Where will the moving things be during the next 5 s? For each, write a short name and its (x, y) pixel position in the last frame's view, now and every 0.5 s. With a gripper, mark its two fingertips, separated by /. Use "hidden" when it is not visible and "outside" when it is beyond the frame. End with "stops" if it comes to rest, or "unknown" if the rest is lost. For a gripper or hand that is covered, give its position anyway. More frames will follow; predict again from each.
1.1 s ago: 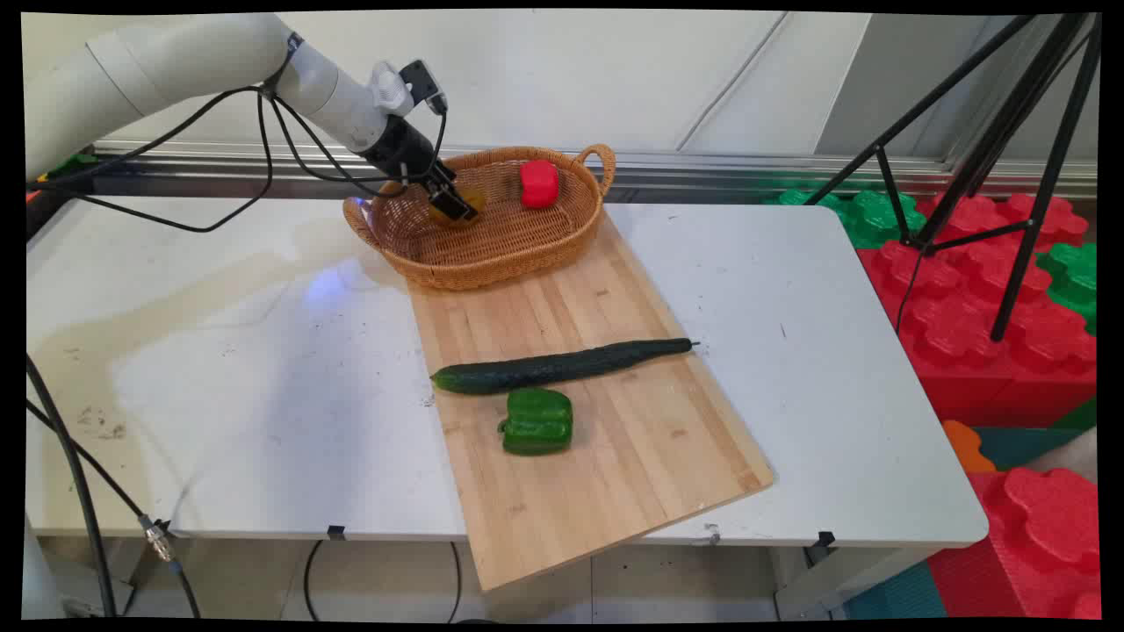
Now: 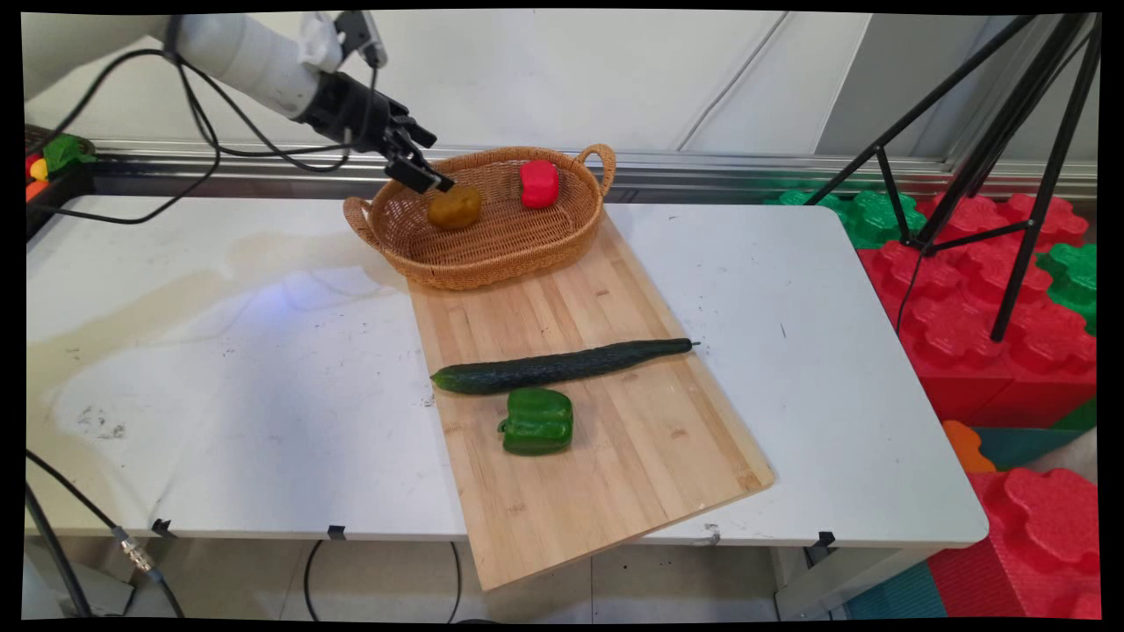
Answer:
dark green cucumber: (560, 367) (560, 367) (560, 367) (560, 367) (560, 367) (560, 367) (560, 367) (562, 362) (563, 356) (561, 340) (545, 290)
black robot gripper: (448, 184)/(432, 140) (438, 188)/(426, 140) (443, 218)/(437, 163) (471, 276)/(467, 221) (499, 335)/(497, 279) (477, 379)/(492, 325) (488, 399)/(494, 342) (489, 390)/(493, 344) (490, 381)/(492, 345) (485, 367)/(487, 336) (464, 328)/(466, 295)

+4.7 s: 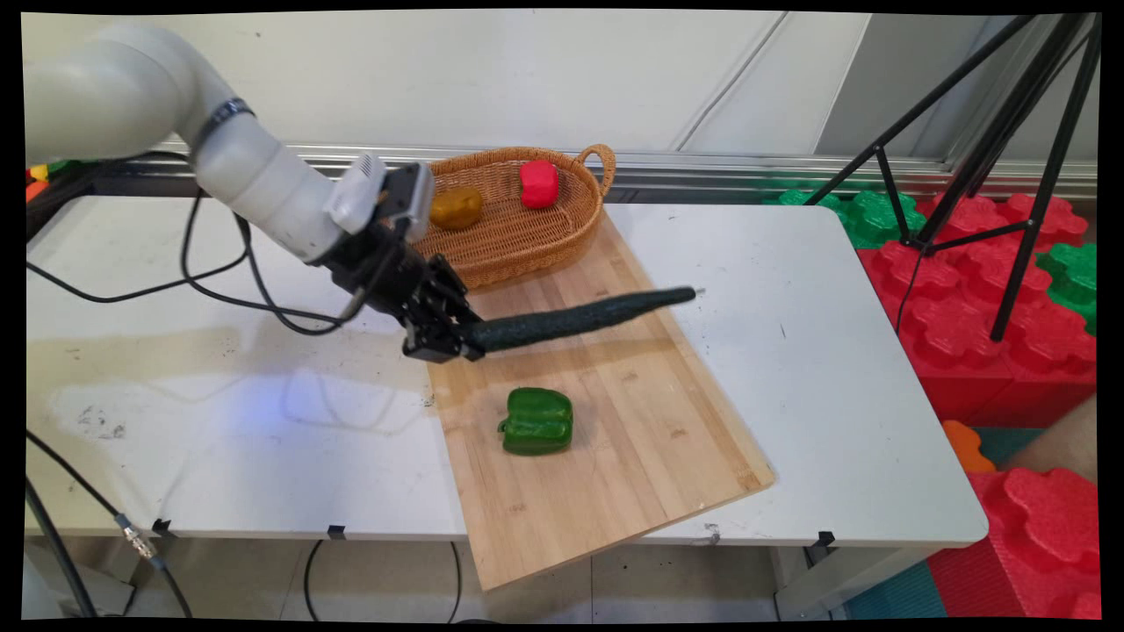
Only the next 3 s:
dark green cucumber: (557, 323) (534, 260) (503, 186) (474, 132) (483, 137) (491, 173) (498, 212)
black robot gripper: (478, 355)/(481, 323) (451, 303)/(453, 269) (422, 237)/(419, 202) (408, 183)/(405, 152) (423, 178)/(418, 151) (432, 202)/(427, 171) (440, 230)/(434, 194)

